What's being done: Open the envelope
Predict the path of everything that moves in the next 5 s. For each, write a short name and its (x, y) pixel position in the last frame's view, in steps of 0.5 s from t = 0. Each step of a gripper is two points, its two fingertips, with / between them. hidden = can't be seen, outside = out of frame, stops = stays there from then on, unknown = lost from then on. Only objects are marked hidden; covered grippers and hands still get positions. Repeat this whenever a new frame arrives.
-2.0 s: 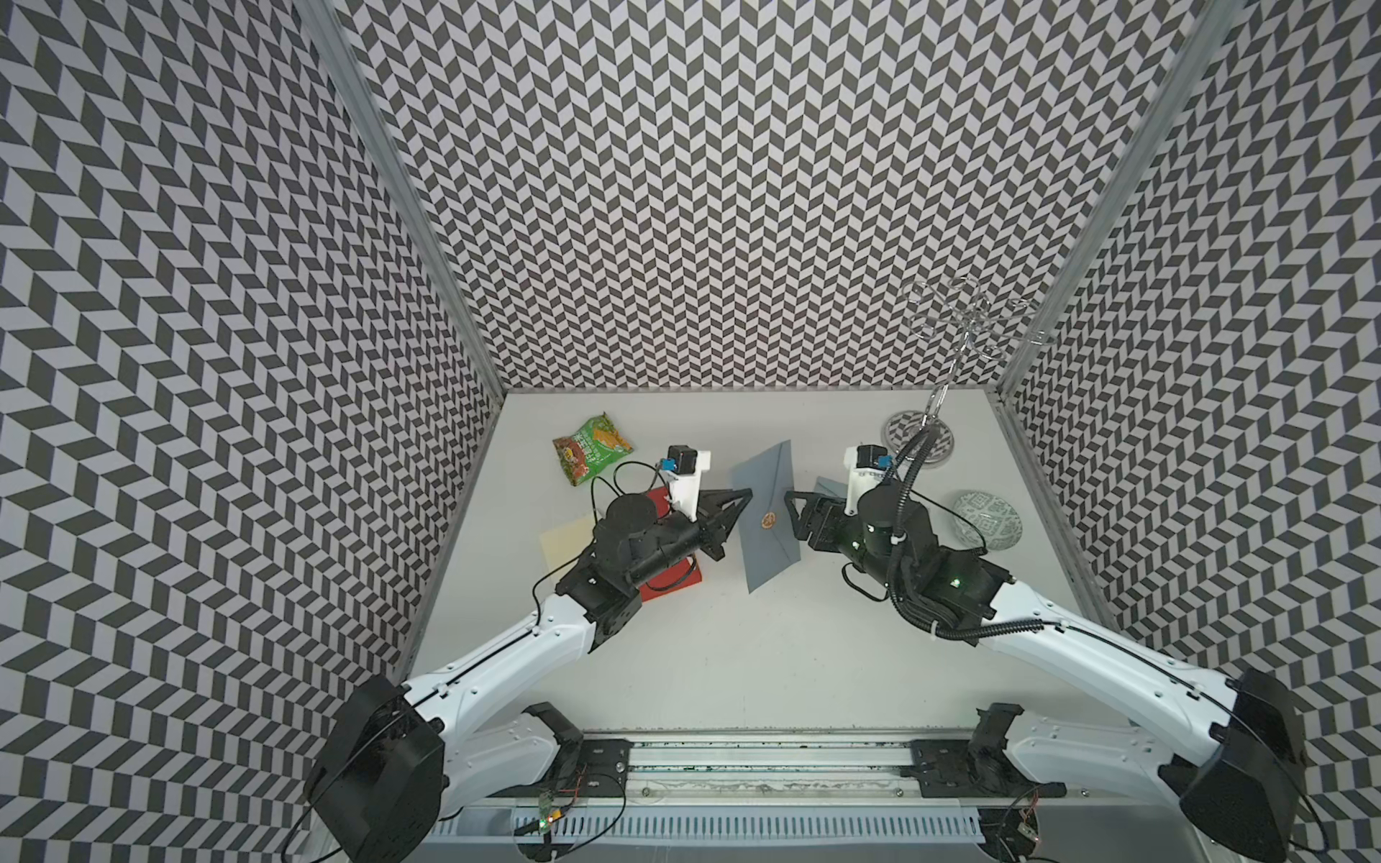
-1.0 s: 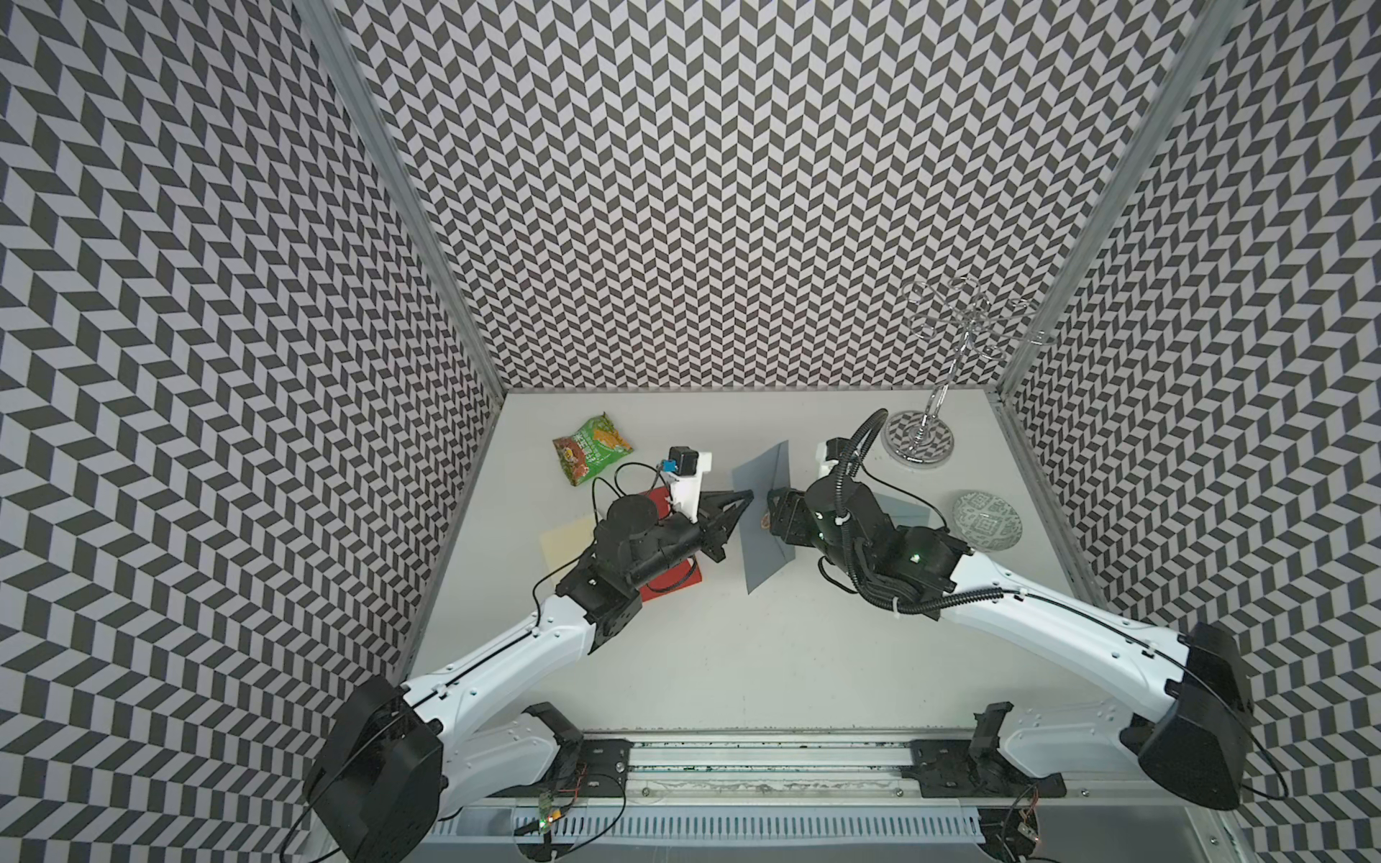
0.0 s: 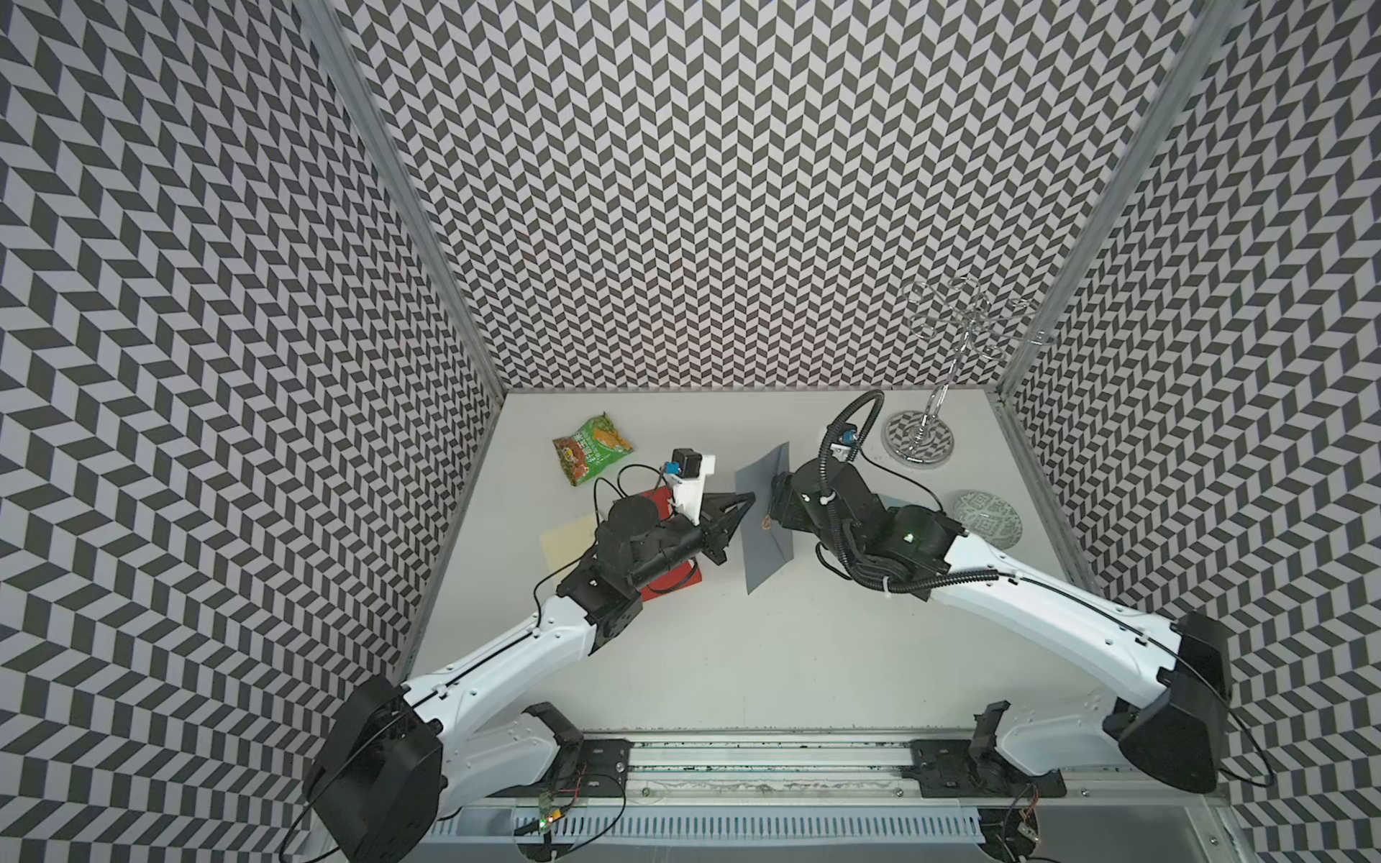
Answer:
robot's right gripper: (776, 479)/(817, 487) (770, 484)/(809, 490) (765, 493)/(804, 497) (766, 493)/(803, 497) (767, 495)/(802, 498) (767, 500)/(801, 502) (768, 500)/(802, 502) (770, 501)/(804, 502) (773, 500)/(807, 502) (776, 502)/(810, 504) (804, 492)/(855, 498)

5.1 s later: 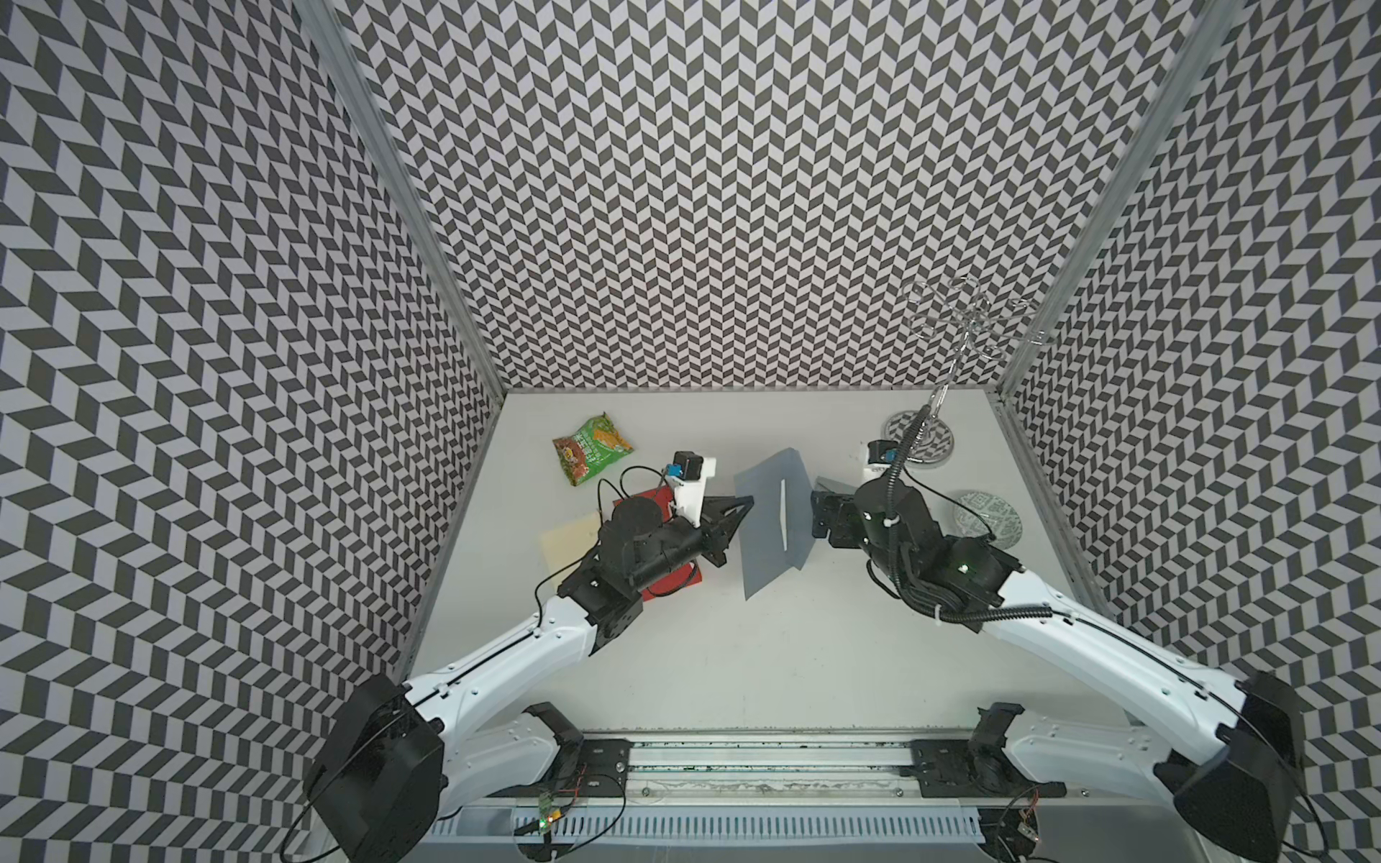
robot's left gripper: (750, 498)/(751, 499) (724, 476)/(725, 476) (733, 477)/(734, 477) (734, 478)/(735, 478) (734, 475)/(734, 475) (734, 477)/(734, 477) (732, 478)/(732, 479) (728, 480)/(733, 482) (697, 481)/(719, 481) (677, 474)/(706, 474) (653, 481)/(689, 480)
robot's right gripper: (813, 495)/(866, 497) (823, 558)/(857, 544) (792, 548)/(821, 523) (807, 530)/(821, 520) (807, 538)/(813, 530) (803, 541)/(804, 539) (806, 542)/(806, 541) (810, 541)/(810, 540) (819, 526)/(820, 526) (798, 551)/(800, 551) (779, 552)/(780, 552)

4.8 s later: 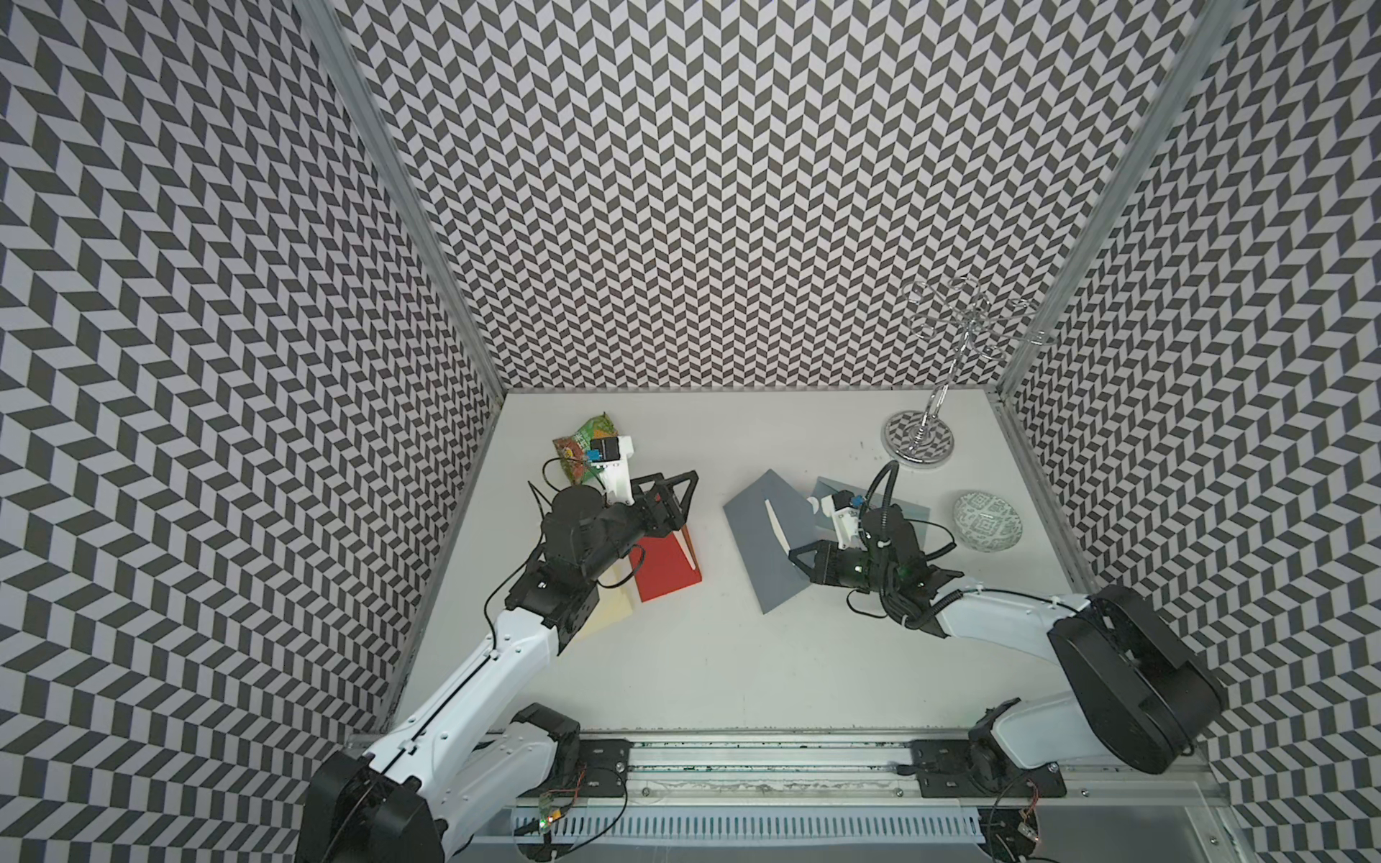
dark gray envelope: (773, 539) (748, 533) stops
light blue envelope: (865, 516) (865, 516) (865, 516) (864, 517) (864, 517) (856, 548) (848, 589) (847, 595) (839, 616) (834, 637) (836, 638)
robot's left gripper: (662, 475)/(694, 475) (652, 484)/(688, 483) (653, 486)/(690, 486) (656, 485)/(693, 487) (658, 486)/(695, 488) (661, 487)/(698, 489) (676, 493)/(709, 497) (684, 498)/(716, 503) (716, 519)/(747, 529) (769, 585)/(796, 596) (784, 608)/(815, 617)
robot's right gripper: (789, 554)/(791, 554) (768, 543)/(769, 544) (780, 516)/(799, 519) (877, 504)/(901, 519) (856, 493)/(875, 504) (848, 522)/(865, 534) (838, 574)/(858, 584) (825, 577)/(844, 585) (815, 596)/(833, 603) (821, 620)/(841, 627) (838, 611)/(860, 619)

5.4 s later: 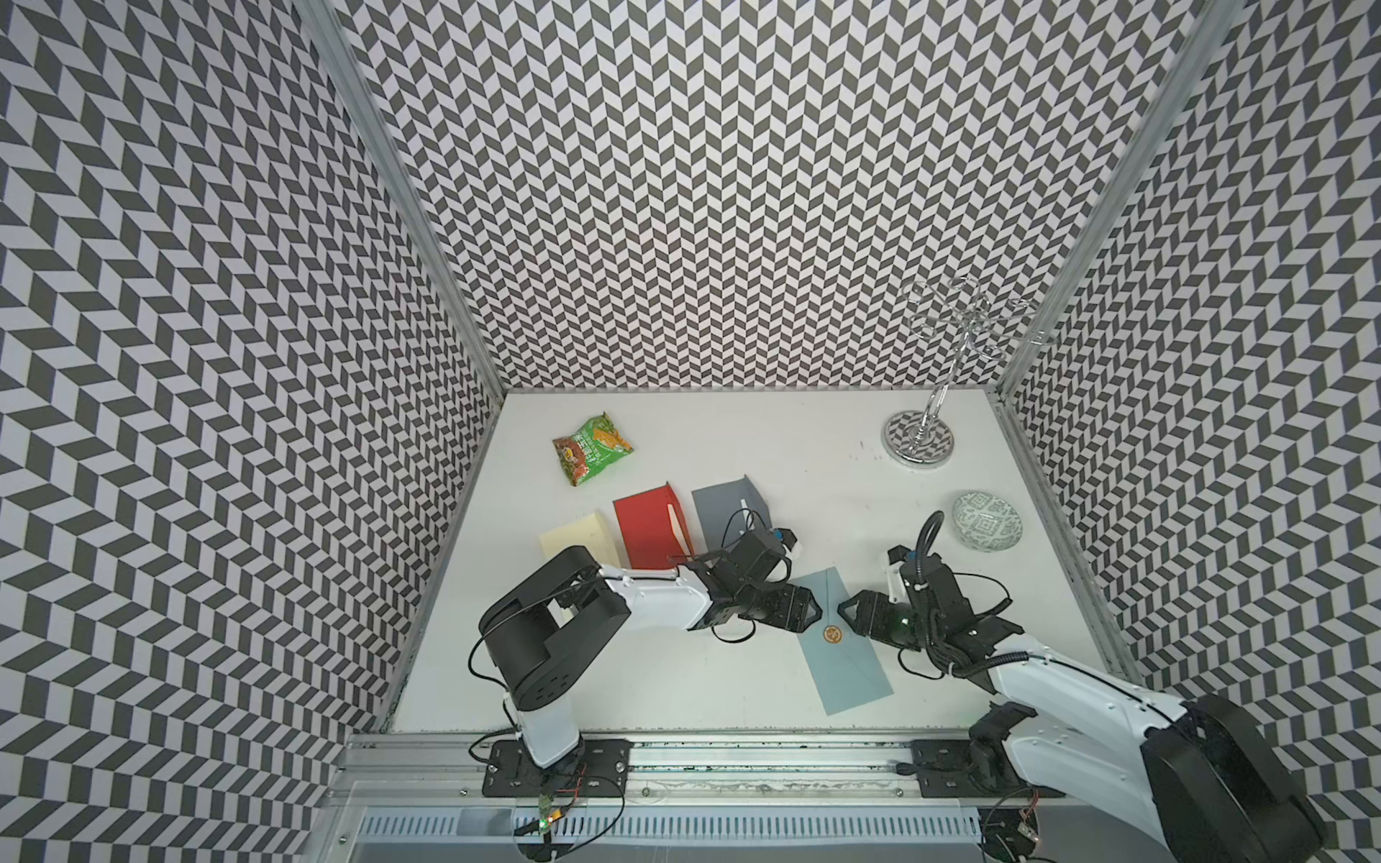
light blue envelope: (837, 639) (826, 648) (826, 629) (829, 602) (825, 588) (811, 587) (801, 583) (797, 581) (788, 567) stops
robot's left gripper: (789, 608)/(821, 617) (795, 604)/(827, 613) (801, 606)/(830, 613) (792, 576)/(819, 586) (775, 534)/(799, 545) (779, 542)/(798, 556) (788, 551)/(789, 552) (785, 551)/(786, 552) (776, 540)/(777, 540) stops
robot's right gripper: (840, 609)/(862, 617) (835, 620)/(851, 627) (836, 629)/(841, 631) (841, 602)/(842, 602) (846, 569)/(847, 568) (826, 572)/(826, 571) (817, 566)/(817, 566) (816, 564)/(822, 557) (822, 533)/(840, 527) (828, 532)/(853, 529) (850, 538)/(864, 537)

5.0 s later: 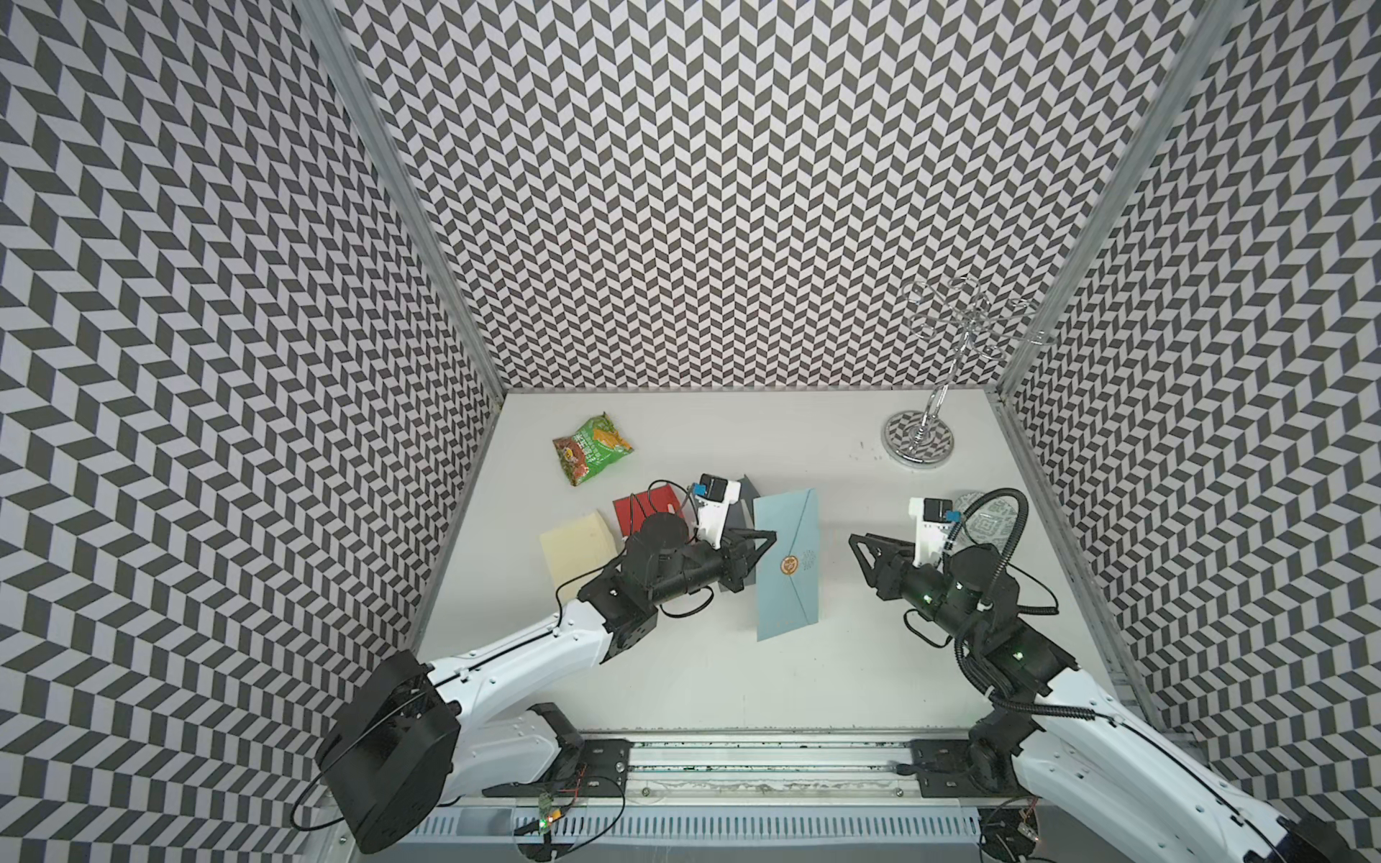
robot's right gripper: (850, 538)/(864, 537) (847, 519)/(859, 519) (823, 509)/(839, 508) (818, 518)/(836, 518) (810, 532)/(830, 532) (801, 545)/(827, 547) (804, 552)/(825, 552) (810, 548)/(832, 546) (813, 547)/(833, 546) (815, 571)/(834, 560) (804, 584)/(829, 570)

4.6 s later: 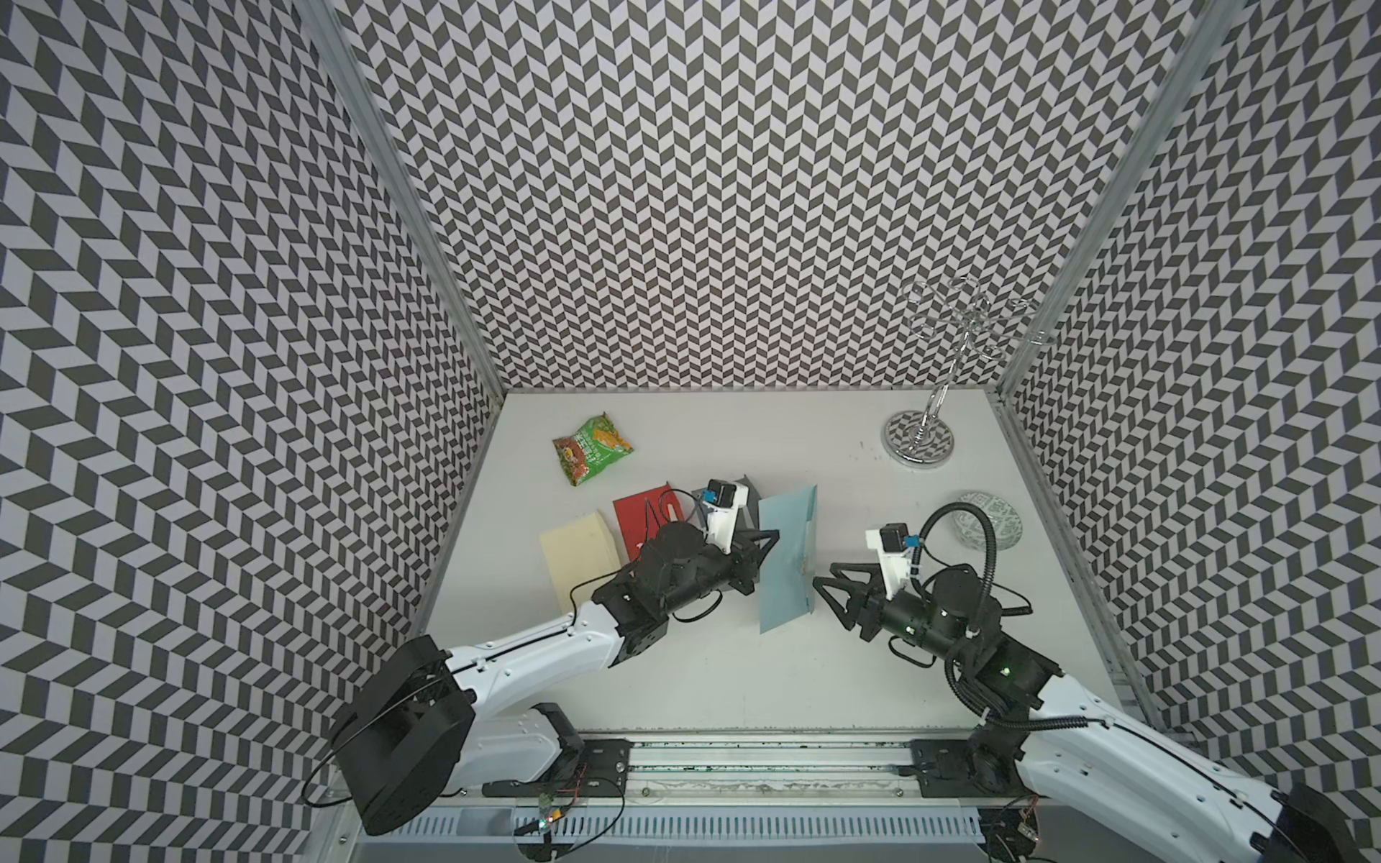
light blue envelope: (788, 557) (791, 546) (793, 544) (798, 546) (802, 548) (822, 534) (845, 517) (832, 532) (822, 546) stops
robot's left gripper: (777, 534)/(779, 535) (782, 531)/(783, 531) (769, 529)/(770, 530) (770, 525)/(771, 526) (772, 529)/(773, 530) (762, 526)/(769, 531) (719, 507)/(735, 513) (666, 504)/(684, 505) (624, 504)/(648, 501) (590, 516)/(624, 505) (569, 500)/(617, 475)
robot's right gripper: (812, 582)/(829, 569) (805, 576)/(830, 564) (822, 568)/(840, 562) (828, 562)/(834, 561) (823, 568)/(825, 566) (830, 562)/(831, 561) (865, 534)/(866, 534) (844, 552)/(846, 552) (848, 557)/(849, 557) (855, 540)/(874, 544) (905, 494)/(953, 513)

